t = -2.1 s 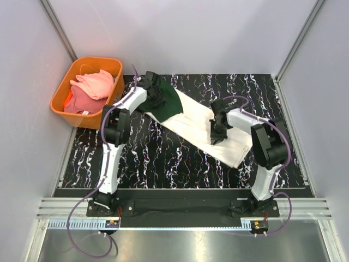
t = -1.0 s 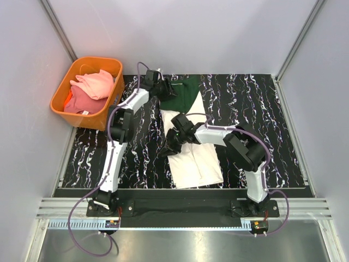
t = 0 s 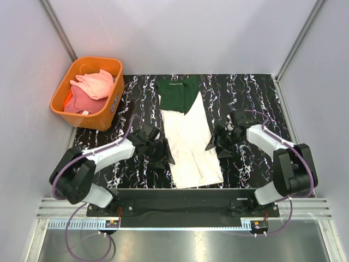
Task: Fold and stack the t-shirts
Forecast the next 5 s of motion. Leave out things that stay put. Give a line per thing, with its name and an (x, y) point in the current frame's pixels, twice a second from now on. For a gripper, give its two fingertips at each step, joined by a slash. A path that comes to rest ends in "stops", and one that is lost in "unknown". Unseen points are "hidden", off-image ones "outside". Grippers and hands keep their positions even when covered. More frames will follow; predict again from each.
white and green printed t-shirt: (188, 134) (188, 134) (184, 134) (182, 136) (182, 136) (182, 136) (181, 126) (180, 117) (180, 114) stops
robot's left gripper: (164, 167)/(175, 163) (173, 184)/(179, 180) (167, 183)/(167, 183) (154, 188)/(164, 184) (157, 187)/(165, 184) (162, 186)/(162, 186) (162, 161)/(162, 161) (161, 131)/(161, 131) (159, 121)/(159, 121) (159, 120)/(159, 120) (160, 117)/(160, 117)
robot's right gripper: (206, 150)/(218, 156) (210, 157)/(222, 163) (209, 165)/(219, 172) (204, 178)/(212, 184) (203, 180)/(209, 184) (207, 184)/(207, 184) (200, 160)/(200, 160) (201, 126)/(201, 126) (203, 119)/(203, 119) (202, 120)/(202, 120) (201, 117)/(201, 117)

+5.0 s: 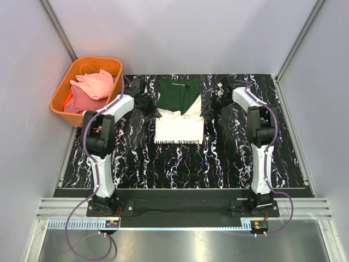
robot's left gripper: (160, 116)/(160, 116) (160, 115)/(160, 115) (161, 113)/(161, 113) (153, 112)/(161, 108) (167, 119)/(172, 117) (167, 121)/(172, 119) (162, 90)/(169, 86) (164, 108)/(169, 107) (164, 103)/(167, 101) (159, 100)/(165, 97) (164, 127)/(168, 124)
robot's right gripper: (201, 117)/(201, 117) (202, 115)/(202, 115) (202, 113)/(202, 113) (202, 104)/(208, 109) (198, 119)/(207, 122) (195, 117)/(200, 118) (191, 88)/(198, 89) (190, 112)/(193, 113) (189, 127)/(189, 127) (195, 123)/(195, 123) (193, 126)/(193, 126)

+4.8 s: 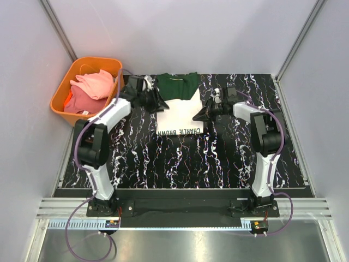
white and green printed t-shirt: (179, 105) (179, 106) (179, 107) (177, 109) (176, 111) (176, 111) (176, 111) (176, 120) (177, 139) (180, 139) (180, 126)
robot's left gripper: (163, 110)/(168, 108) (162, 130)/(167, 127) (165, 124)/(170, 121) (155, 143)/(162, 139) (148, 150)/(155, 143) (149, 147)/(153, 140) (151, 144)/(153, 139) (153, 148)/(153, 148) (156, 174)/(156, 174) (158, 150)/(158, 150) (155, 117)/(155, 117)
robot's right gripper: (193, 119)/(193, 120) (197, 134)/(197, 134) (191, 123)/(191, 123) (201, 138)/(202, 140) (200, 142)/(205, 149) (195, 137)/(198, 144) (195, 137)/(197, 142) (199, 147)/(199, 147) (201, 171)/(201, 171) (205, 156)/(205, 156) (203, 117)/(203, 117)

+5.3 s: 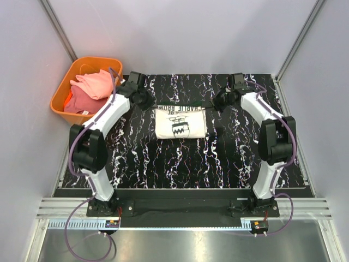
white and green printed t-shirt: (181, 120) (179, 117) (179, 115) (178, 109) (180, 108) (180, 108) (180, 108) (179, 111) stops
robot's left gripper: (156, 106)/(156, 106) (155, 102)/(155, 102) (159, 96)/(159, 96) (158, 90)/(158, 90) (143, 87)/(151, 80) (154, 107)/(165, 101) (157, 119)/(167, 115) (156, 124)/(166, 120) (153, 120)/(164, 117) (155, 122)/(166, 119) (159, 121)/(165, 119)
robot's right gripper: (203, 108)/(203, 108) (200, 106)/(200, 106) (201, 104)/(201, 104) (201, 99)/(201, 99) (208, 85)/(213, 96) (202, 105)/(210, 115) (196, 110)/(202, 119) (197, 115)/(203, 123) (197, 118)/(203, 125) (197, 115)/(203, 123) (197, 116)/(202, 122)

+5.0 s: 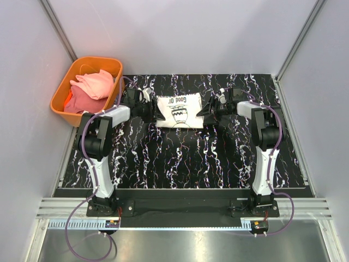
white and green printed t-shirt: (179, 111) (180, 115) (180, 124) (176, 135) (176, 135) (176, 135) (176, 135) (176, 135) (175, 135) (175, 133) (176, 130)
robot's left gripper: (159, 121)/(165, 119) (158, 124)/(166, 121) (163, 133)/(163, 133) (151, 138)/(162, 133) (152, 124)/(159, 121) (155, 121)/(158, 120) (155, 121)/(159, 119) (155, 121)/(159, 119) (158, 120)/(158, 120) (158, 114)/(158, 114) (153, 110)/(161, 108)
robot's right gripper: (197, 116)/(202, 122) (196, 118)/(201, 125) (199, 134)/(199, 134) (200, 126)/(209, 132) (198, 117)/(206, 121) (196, 118)/(201, 121) (196, 120)/(203, 122) (195, 115)/(199, 117) (197, 118)/(197, 118) (202, 119)/(202, 119) (204, 116)/(204, 116)

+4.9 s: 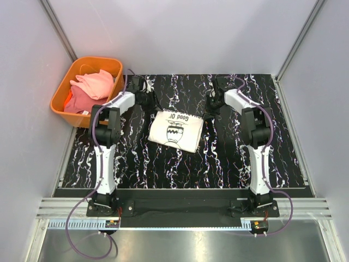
robot's left gripper: (157, 112)/(162, 110) (152, 98)/(156, 97) (160, 126)/(163, 125) (156, 117)/(162, 115) (157, 128)/(161, 126) (153, 124)/(159, 122) (157, 135)/(161, 133) (156, 132)/(163, 128) (155, 123)/(160, 120) (152, 122)/(158, 118) (152, 141)/(156, 138)
robot's right gripper: (203, 118)/(203, 118) (201, 109)/(210, 112) (175, 131)/(175, 132) (182, 129)/(182, 129) (172, 141)/(172, 141) (183, 141)/(184, 142) (187, 145)/(188, 146) (197, 133)/(197, 134) (189, 118)/(190, 118) (198, 114)/(199, 115) (182, 123)/(184, 125)

